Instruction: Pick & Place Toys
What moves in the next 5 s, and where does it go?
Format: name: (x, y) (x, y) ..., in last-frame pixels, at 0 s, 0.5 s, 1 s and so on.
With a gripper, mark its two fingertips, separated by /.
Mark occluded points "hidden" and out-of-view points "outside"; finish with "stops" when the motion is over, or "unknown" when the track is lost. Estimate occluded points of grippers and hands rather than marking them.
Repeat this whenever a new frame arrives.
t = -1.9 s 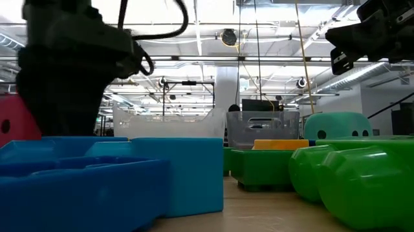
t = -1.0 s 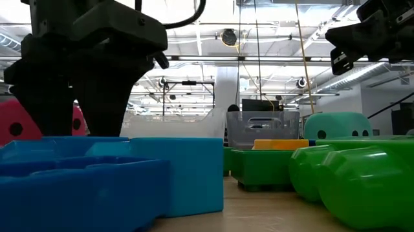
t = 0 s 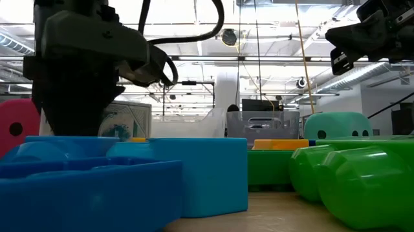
white patterned card box: (97, 135) (148, 37) (234, 9) (238, 25) (239, 38) (239, 41) (244, 40) (249, 94) (256, 122) (258, 132) (259, 134)
robot's left gripper: (66, 169)/(69, 172) (150, 69)/(154, 65) (244, 35)/(249, 28) (246, 47)/(250, 42) (244, 64)/(248, 59) (245, 70)/(251, 61) (231, 38)/(240, 22) (205, 36)/(209, 19) (200, 52)/(204, 38) stops
robot's right gripper: (326, 40)/(326, 40) (323, 41)/(323, 41) (312, 33)/(305, 44) (284, 22)/(272, 50) (255, 24)/(244, 46) (250, 52)/(248, 55) (254, 50)/(253, 53) (262, 114)/(263, 114) (251, 126)/(253, 126) (256, 91)/(260, 96) (288, 65)/(280, 67)

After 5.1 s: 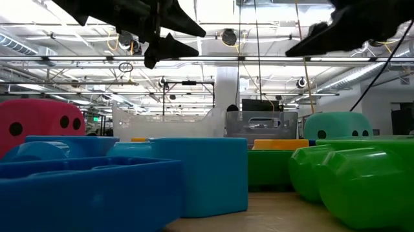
mint green foam die: (338, 139) (338, 139) (338, 139) (333, 139) (328, 134) (326, 112) (299, 72) (290, 61) (287, 58) (277, 44) (256, 11)
robot's left gripper: (199, 53)/(205, 34) (199, 53)/(205, 34) (199, 53)/(205, 34) (199, 53)/(205, 34) (199, 53)/(205, 35) (200, 51)/(206, 33) (206, 32)/(207, 19) (204, 42)/(213, 24) (208, 38)/(214, 18) (208, 48)/(212, 30) (223, 28)/(228, 6)
robot's right gripper: (296, 57)/(285, 59) (340, 77)/(311, 68) (361, 122)/(333, 102) (344, 139)/(321, 119) (343, 146)/(332, 136) (330, 113)/(325, 107) (300, 58)/(298, 60) (294, 51)/(293, 53) (292, 48)/(290, 50) (288, 43)/(287, 46) outside

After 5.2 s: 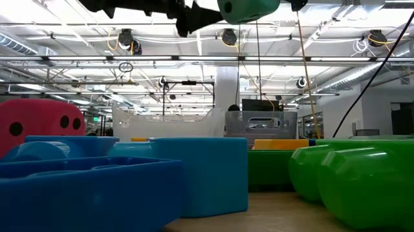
mint green foam die: (249, 0) (248, 0) (249, 0) (249, 0) hidden hidden hidden (186, 76) (156, 109) (155, 129) (154, 132)
robot's left gripper: (226, 15)/outside (239, 1)/outside outside outside outside outside outside (179, 65)/(179, 65) (151, 96)/(152, 96) (151, 116)/(152, 118) (154, 110)/(155, 117)
robot's right gripper: outside outside outside outside outside outside (256, 1)/(254, 9) (257, 5)/(255, 13) (257, 8)/(255, 15) (258, 8)/(255, 15) (259, 12)/(257, 19)

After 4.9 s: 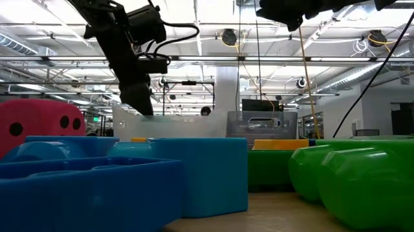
pink foam die: (36, 134) (36, 134) (36, 134) (36, 134) (40, 133) (41, 133) (73, 101) (143, 48) (179, 73) (181, 103) (177, 117)
robot's left gripper: (153, 113)/(154, 119) (138, 81)/(142, 79) (74, 95)/(64, 78) (62, 118)/(40, 98) (62, 128)/(38, 105) (60, 125)/(51, 117) (79, 91)/(73, 82) (144, 22)/(142, 19) (179, 66)/(178, 68) (180, 91)/(180, 92) (172, 109)/(172, 110)
robot's right gripper: (259, 12)/(256, 19) (264, 21)/(261, 27) (265, 24)/(262, 30) (265, 24)/(262, 30) (265, 24)/(262, 30) (265, 25)/(262, 30) (266, 25)/(262, 30) (266, 25)/(263, 31) (268, 30)/(264, 36) stops

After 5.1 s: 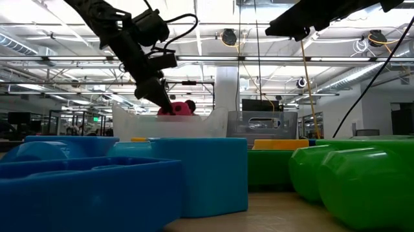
pink foam die: (176, 119) (177, 119) (177, 119) (179, 125) (181, 131) stops
robot's left gripper: (172, 110)/(172, 111) (173, 108)/(175, 113) (180, 88)/(185, 91) (176, 96)/(181, 98) (180, 93)/(181, 93) (185, 104)/(185, 104) (187, 102)/(187, 102) (170, 22)/(170, 21) outside (101, 24)/(101, 22) (120, 58)/(120, 56)

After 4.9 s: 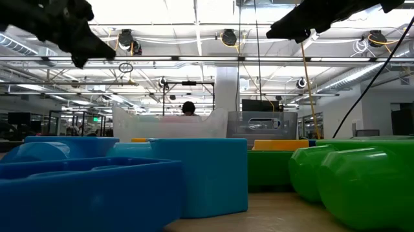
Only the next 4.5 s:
robot's left gripper: (117, 56)/(117, 54) (115, 52)/(114, 51) (108, 64)/(106, 63) (104, 54)/(103, 52) stops
robot's right gripper: (270, 35)/(266, 40) (270, 36)/(267, 41) (271, 36)/(267, 42) (276, 12)/(270, 20) outside (337, 107)/(328, 107) (325, 150)/(319, 148) (339, 165)/(331, 163) (350, 153)/(339, 155) (324, 74)/(313, 82)

